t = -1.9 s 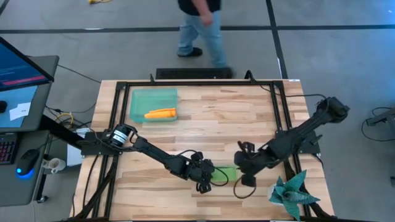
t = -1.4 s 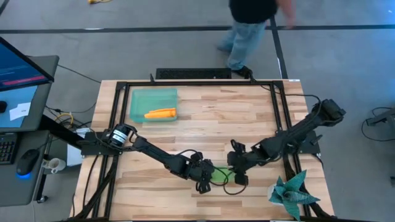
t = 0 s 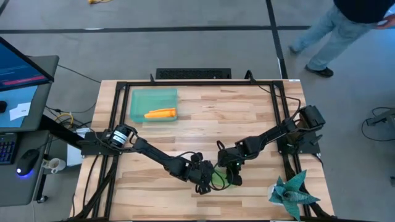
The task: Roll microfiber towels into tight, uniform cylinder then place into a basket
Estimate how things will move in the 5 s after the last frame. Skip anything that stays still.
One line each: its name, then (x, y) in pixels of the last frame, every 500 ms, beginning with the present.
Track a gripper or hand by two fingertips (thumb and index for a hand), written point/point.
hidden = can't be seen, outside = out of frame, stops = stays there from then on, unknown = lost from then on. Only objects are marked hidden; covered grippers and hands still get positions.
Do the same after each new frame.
green microfiber towel: (220, 178) (221, 179) (221, 180) (221, 181) (221, 181) (220, 181) (220, 182) (216, 180) (207, 172) (187, 149) (168, 122)
robot's left gripper: (206, 170)/(208, 176) (196, 170)/(197, 177) (203, 167)/(203, 174) (212, 165)/(212, 172) (212, 167)/(213, 174) (213, 168)/(214, 177) (213, 175)/(213, 181) (209, 180)/(209, 180) (198, 170)/(198, 170) (185, 150)/(185, 151) (164, 121)/(164, 121)
robot's right gripper: (229, 181)/(229, 180) (231, 181)/(231, 181) (231, 182)/(231, 181) (231, 182)/(231, 181) (231, 182)/(231, 181) (231, 181)/(231, 181) (231, 181)/(231, 180) (224, 177)/(224, 176) (210, 170)/(210, 170) (192, 145)/(191, 145) (173, 119)/(173, 119)

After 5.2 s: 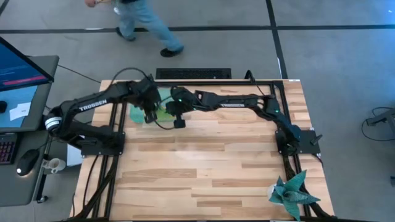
green microfiber towel: (162, 112) (159, 102) (160, 102) (160, 102) stops
robot's left gripper: (158, 110)/(158, 110) (150, 95)/(151, 95) (151, 97)/(151, 98) (151, 97)/(151, 98) (148, 94)/(150, 99) (145, 88)/(148, 93) (145, 87)/(148, 92) (146, 88)/(149, 93) (152, 100)/(154, 106) (156, 117)/(156, 117) (160, 124)/(160, 124)
robot's right gripper: (166, 113)/(166, 112) (165, 99)/(165, 98) (166, 100)/(166, 99) (169, 101)/(169, 101) (169, 103)/(169, 102) (170, 105)/(170, 103) (170, 109)/(169, 102) (185, 116)/(184, 108) (203, 129)/(200, 122) (222, 131)/(219, 122) (236, 134)/(234, 124)

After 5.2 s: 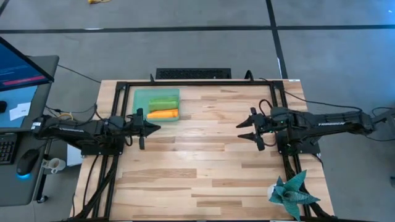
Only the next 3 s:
human hand: outside outside (12, 163)/(28, 160) (14, 162)/(23, 153) stops
robot's left gripper: (161, 126)/(161, 126) (161, 131)/(161, 131) (160, 137)/(160, 137) (157, 135)/(157, 135) (150, 130)/(150, 130) (152, 137)/(152, 137) (152, 138)/(152, 138)
robot's right gripper: (237, 136)/(236, 127) (238, 138)/(237, 129) (240, 138)/(239, 129) (240, 130)/(240, 122) (243, 119)/(245, 112) (243, 121)/(245, 113) (243, 123)/(245, 115)

